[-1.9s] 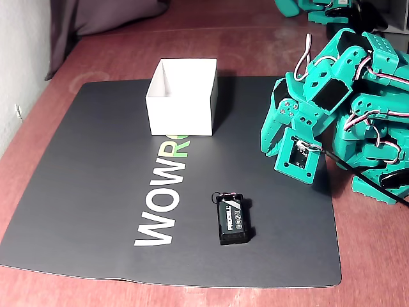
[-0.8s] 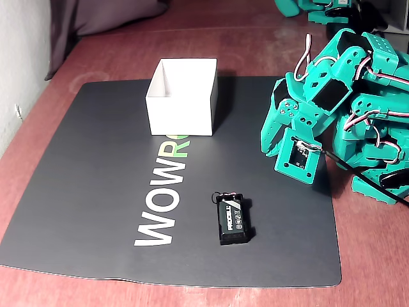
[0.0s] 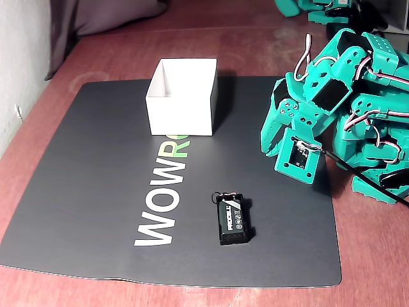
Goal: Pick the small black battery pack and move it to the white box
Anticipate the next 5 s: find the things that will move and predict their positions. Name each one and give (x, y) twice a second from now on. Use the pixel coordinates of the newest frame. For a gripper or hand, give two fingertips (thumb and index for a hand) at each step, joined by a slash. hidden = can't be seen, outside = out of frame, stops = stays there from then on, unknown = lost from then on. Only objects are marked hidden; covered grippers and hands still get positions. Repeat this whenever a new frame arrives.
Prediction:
gripper: (257, 153)/(257, 153) (257, 153)/(257, 153) (257, 153)/(257, 153) (257, 153)/(257, 153) (257, 153)/(257, 153) (257, 153)/(257, 153) (255, 149)/(255, 149) (227, 133)/(227, 132) (226, 159)/(226, 159) (229, 188)/(229, 188) (225, 202)/(225, 202)

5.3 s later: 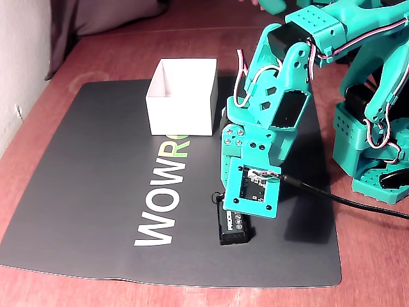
black battery pack: (232, 219) (232, 219) (232, 219) (232, 219) (230, 218) (235, 218) (236, 218) (246, 217) (249, 216) (250, 216) (240, 214)
gripper: (224, 202)/(224, 201) (224, 204)/(226, 193) (235, 212)/(237, 200) (235, 219)/(237, 206) (230, 223)/(229, 209) (237, 227)/(235, 214) (237, 228)/(236, 214) (249, 229)/(246, 215) (252, 229)/(248, 217) (252, 229)/(249, 217) (241, 226)/(238, 214)

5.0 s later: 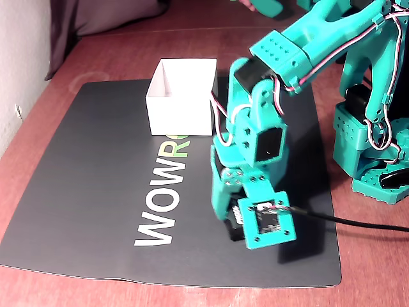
black battery pack: (240, 214) (204, 189) (165, 138) (153, 89) (164, 59) (175, 41) (172, 54) (171, 70) (171, 71) (174, 85) (176, 95)
gripper: (241, 226)/(238, 214) (205, 205)/(204, 194) (158, 150)/(160, 140) (144, 97)/(149, 90) (158, 59)/(167, 54) (172, 44)/(182, 40) (171, 57)/(181, 54) (170, 73)/(179, 69) (169, 74)/(178, 70) (169, 74)/(181, 68) (169, 74)/(181, 67)

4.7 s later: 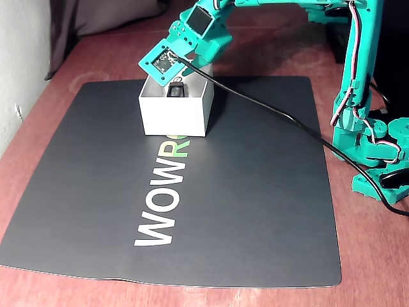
black battery pack: (176, 95) (176, 95) hidden (176, 95) (176, 95) (176, 95) (176, 95) (176, 95) (176, 95) (176, 95) (170, 47)
human hand: outside outside outside outside outside outside outside outside outside (193, 67)/(162, 70) (182, 49)/(158, 54)
gripper: (169, 74)/(181, 68) (164, 74)/(175, 68) (156, 110)/(163, 99) (202, 125)/(206, 114) (223, 127)/(226, 116) (232, 134)/(232, 133) (239, 145)/(239, 145) (258, 158)/(258, 158) stops

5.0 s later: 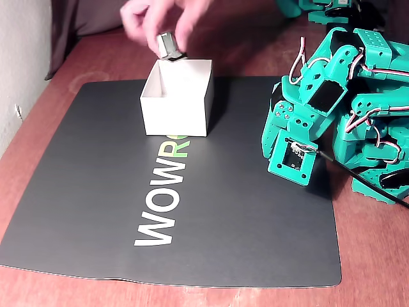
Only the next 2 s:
black battery pack: (170, 47) (208, 165) (224, 212) stops
human hand: (182, 49)/(158, 54) (222, 81)/(154, 93) (210, 95)/(151, 104) outside outside

